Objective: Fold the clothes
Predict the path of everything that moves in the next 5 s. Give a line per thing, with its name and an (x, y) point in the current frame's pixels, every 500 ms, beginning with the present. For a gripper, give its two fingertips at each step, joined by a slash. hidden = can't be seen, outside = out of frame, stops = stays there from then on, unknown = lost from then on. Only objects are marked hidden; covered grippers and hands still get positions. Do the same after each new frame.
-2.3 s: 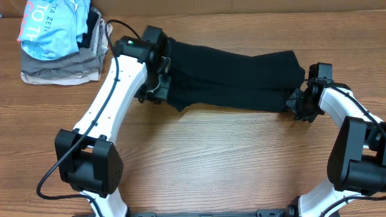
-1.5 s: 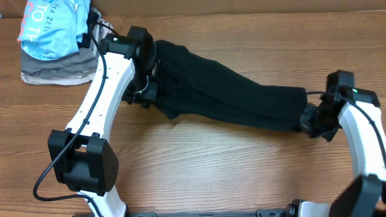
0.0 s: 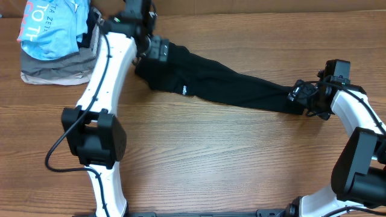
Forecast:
black garment: (209, 81) (209, 81) (218, 82) (231, 83) (231, 83) (230, 83) (230, 83) (230, 83) (221, 81) (214, 80) (224, 86)
robot's left gripper: (134, 51)/(162, 53) (114, 30)/(148, 31) (110, 32)/(143, 33) (109, 33)/(142, 33) (111, 32)/(144, 32) (142, 43)/(167, 47) (170, 58)/(189, 66) (184, 68)/(191, 71) (177, 68)/(177, 68) (171, 53)/(171, 53) (234, 66)/(234, 66)
robot's right gripper: (291, 95)/(314, 108) (292, 99)/(302, 105) (330, 108)/(330, 109) (292, 85)/(294, 86) (235, 85)/(260, 88) (253, 82)/(278, 89) (259, 83)/(284, 91) (262, 83)/(281, 89) (260, 82)/(260, 82) (253, 90)/(253, 90) (252, 90)/(252, 90)

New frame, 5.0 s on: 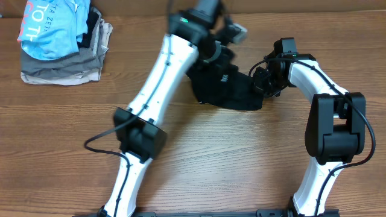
black garment: (224, 86) (239, 89) (240, 89) (238, 88) (238, 88) (247, 88) (244, 89) (207, 94) (186, 100) (182, 99) (174, 96)
robot's left gripper: (234, 66)/(234, 66) (267, 80)/(267, 80) (270, 62)/(292, 77) (199, 11)/(227, 17) (160, 12)/(190, 15) (156, 13)/(187, 16) (154, 15)/(185, 19) (149, 17)/(180, 21) (160, 49)/(191, 53) (198, 100)/(226, 110) (204, 103)/(230, 111)
robot's right gripper: (252, 90)/(252, 90) (260, 84)/(260, 84) (303, 58)/(306, 62) (285, 65)/(296, 71) (259, 81)/(272, 83) (275, 90)/(275, 90) (281, 95)/(281, 95) (219, 100)/(220, 100) (244, 51)/(266, 60) (289, 55)/(311, 70) (287, 57)/(309, 70)

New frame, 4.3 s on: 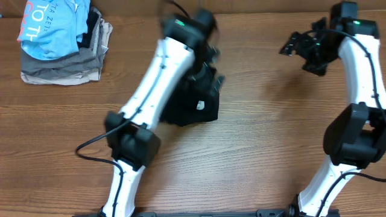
black garment: (186, 100) (177, 97) (169, 94) (154, 90) (145, 84) (140, 80) hidden hidden hidden (43, 8) (53, 13)
robot's left gripper: (188, 89)/(216, 98) (206, 97)/(233, 105) (192, 105)/(216, 117) (165, 95)/(184, 103) (170, 95)/(171, 96) (112, 34)/(114, 34) outside outside outside (53, 1)/(63, 3) (91, 7)/(120, 12)
robot's right gripper: (282, 54)/(304, 68) (287, 56)/(309, 70) (287, 57)/(309, 71) (287, 57)/(309, 70) (287, 57)/(310, 70) (287, 58)/(310, 71) (287, 61)/(310, 74) (280, 62)/(303, 74) (274, 60)/(298, 72) stops

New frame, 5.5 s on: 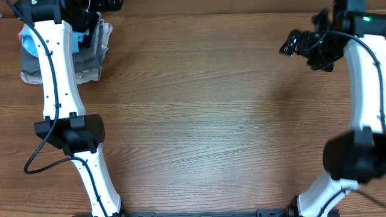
robot's left gripper: outside outside outside outside outside outside outside outside (79, 15)/(115, 14) (74, 63)/(113, 64) (94, 117)/(129, 118)
robot's right gripper: (281, 50)/(308, 61) (291, 60)/(321, 73) (298, 65)/(330, 78) (278, 33)/(314, 34) (271, 91)/(303, 87) (258, 129)/(287, 119) stops

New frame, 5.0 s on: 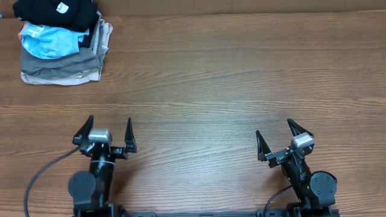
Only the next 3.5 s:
robot's left gripper: (94, 117)/(129, 118) (101, 127)/(133, 128) stops

